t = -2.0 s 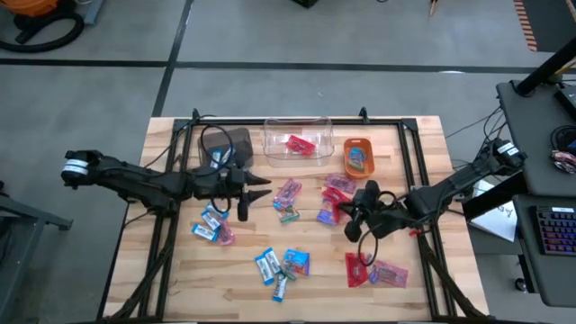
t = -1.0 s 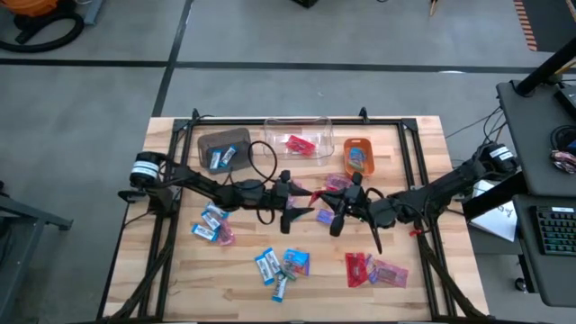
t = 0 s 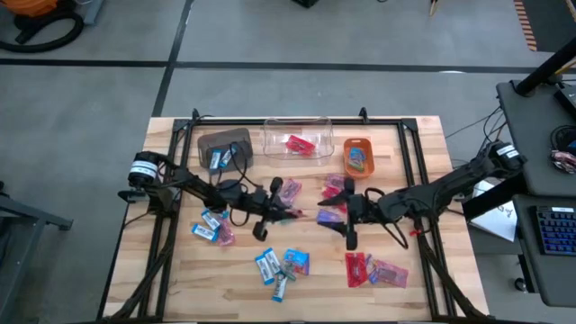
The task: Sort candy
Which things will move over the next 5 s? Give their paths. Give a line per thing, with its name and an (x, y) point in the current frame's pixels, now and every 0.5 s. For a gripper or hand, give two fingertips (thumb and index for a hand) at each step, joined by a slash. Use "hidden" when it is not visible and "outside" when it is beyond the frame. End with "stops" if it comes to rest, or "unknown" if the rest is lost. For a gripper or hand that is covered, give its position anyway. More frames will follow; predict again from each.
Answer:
red candy packet: (296, 213) (299, 209) (299, 209) (299, 210) (300, 208) (301, 205) (301, 204) (304, 172) (295, 142) (297, 146) (300, 145)
robot's left gripper: (297, 215)/(297, 215) (300, 212)/(300, 212) (301, 213)/(301, 213) (300, 214)/(300, 214) (302, 209)/(302, 209) (302, 209)/(302, 209) (302, 207)/(302, 209) (291, 190)/(290, 200) (264, 181)/(263, 192) stops
robot's right gripper: (317, 221)/(317, 204) (298, 217)/(299, 200) (296, 204)/(295, 199) (310, 193)/(310, 189) (307, 216)/(306, 198) (300, 207)/(300, 201) (300, 206)/(300, 204) (301, 170)/(301, 169) (308, 147)/(308, 146) (306, 146)/(306, 144) (306, 140)/(307, 133)

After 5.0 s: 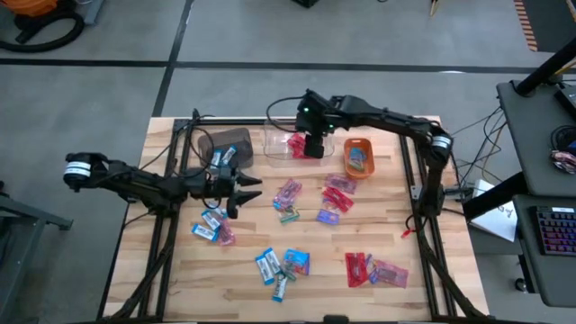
blue and white candy bar: (217, 212) (217, 212) hidden hidden hidden hidden (224, 201) (240, 164) hidden hidden hidden
robot's left gripper: (262, 183)/(262, 193) (265, 201)/(266, 209) (225, 213)/(228, 222) (214, 207)/(215, 217) (218, 208)/(218, 215) (220, 211)/(220, 212) (234, 197)/(234, 197) (234, 159)/(235, 159) (225, 145)/(225, 146) (225, 147)/(226, 149) (224, 145)/(227, 150)
robot's right gripper: (306, 140)/(307, 133) (311, 173)/(311, 165) (322, 202)/(322, 194) (325, 210)/(323, 202) (325, 211)/(324, 203) (326, 211)/(324, 203) (329, 221)/(327, 213) (331, 229)/(330, 221) stops

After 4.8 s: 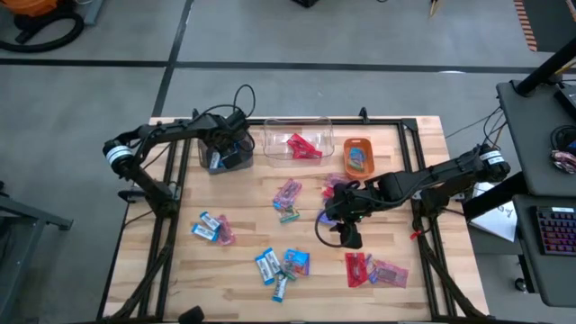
robot's left gripper: (224, 145)/(227, 149) (227, 147)/(230, 152) (251, 165)/(253, 171) (261, 191)/(262, 197) (264, 191)/(265, 198) (270, 194)/(271, 201) (281, 204)/(281, 211) (289, 209)/(289, 221) stops
robot's right gripper: (331, 230)/(330, 221) (328, 219)/(330, 211) (331, 222)/(334, 215) (332, 227)/(332, 219) (329, 225)/(329, 217) (329, 217)/(329, 216) (324, 224)/(324, 224) (317, 216)/(317, 216) (327, 225)/(328, 215) (325, 223)/(327, 211) (325, 218)/(325, 218)

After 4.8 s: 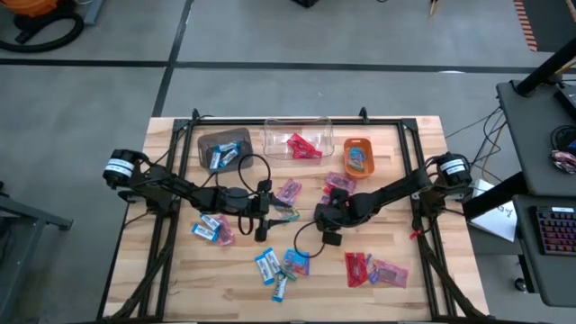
purple candy packet: (325, 208) (320, 212) (315, 216) (310, 219) (310, 220) (310, 221) (309, 222) (308, 221) (306, 221) stops
passer-by's left hand: outside outside outside outside outside outside outside (413, 29)/(417, 32) (321, 34)/(325, 37) (203, 40)/(207, 43) (104, 39)/(109, 43)
robot's left gripper: (290, 208)/(289, 221) (291, 209)/(290, 222) (302, 216)/(300, 228) (304, 214)/(302, 227) (305, 221)/(305, 226) (296, 219)/(296, 220) (296, 219)/(296, 219) (296, 219)/(296, 219) (299, 216)/(298, 222) stops
robot's right gripper: (325, 218)/(326, 216) (317, 224)/(317, 224) (314, 226)/(314, 226) (311, 226)/(311, 225) (313, 224)/(313, 224) (314, 228)/(314, 223) (316, 237)/(315, 219) (314, 223)/(314, 220) (310, 225)/(310, 225) (304, 227)/(304, 227) (306, 225)/(306, 225)

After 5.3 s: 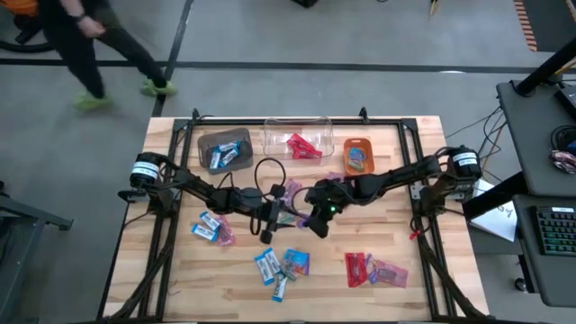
purple candy packet: (301, 221) (294, 217) (294, 217) (296, 212) (296, 203) (302, 192) (307, 184) hidden hidden (357, 163) (357, 162)
robot's left gripper: (298, 217)/(296, 226) (299, 215)/(297, 222) (295, 219)/(295, 219) (295, 213)/(295, 213) (296, 205)/(296, 205) (297, 203)/(297, 206) (284, 194)/(284, 202) (274, 187)/(275, 195) stops
robot's right gripper: (304, 224)/(304, 224) (299, 220)/(299, 220) (298, 218)/(299, 214) (311, 210)/(312, 198) (303, 211)/(304, 198) (299, 204)/(299, 204) (324, 177)/(324, 177) (355, 155)/(355, 155) (352, 156)/(352, 156) (352, 156)/(357, 154) (353, 150)/(361, 146)

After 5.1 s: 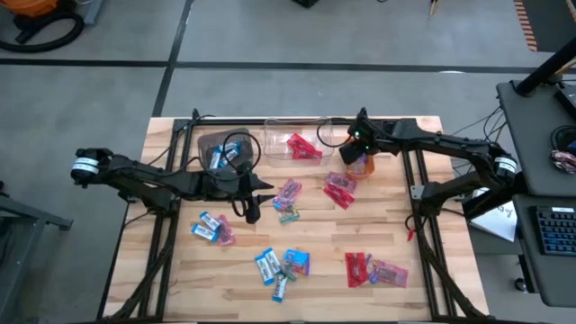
pink candy packet: (288, 192) (288, 192) (288, 192) (288, 192) (291, 194) (294, 195) (300, 197) (305, 198) stops
robot's left gripper: (273, 188)/(275, 195) (284, 199)/(286, 206) (291, 194)/(294, 205) (290, 190)/(295, 202) (294, 194)/(297, 200) (295, 198)/(295, 198) (299, 200)/(299, 200) (303, 201)/(303, 201) (304, 203)/(304, 203) (305, 202)/(305, 203) (294, 187)/(294, 193)
robot's right gripper: (352, 148)/(360, 144) (337, 162)/(342, 156) (333, 182)/(338, 174) (334, 182)/(339, 175) (334, 183)/(339, 176) (334, 183)/(339, 176) (324, 200)/(326, 190) (318, 207)/(319, 195) (312, 205)/(313, 196) (311, 202)/(311, 202) (311, 188)/(311, 188)

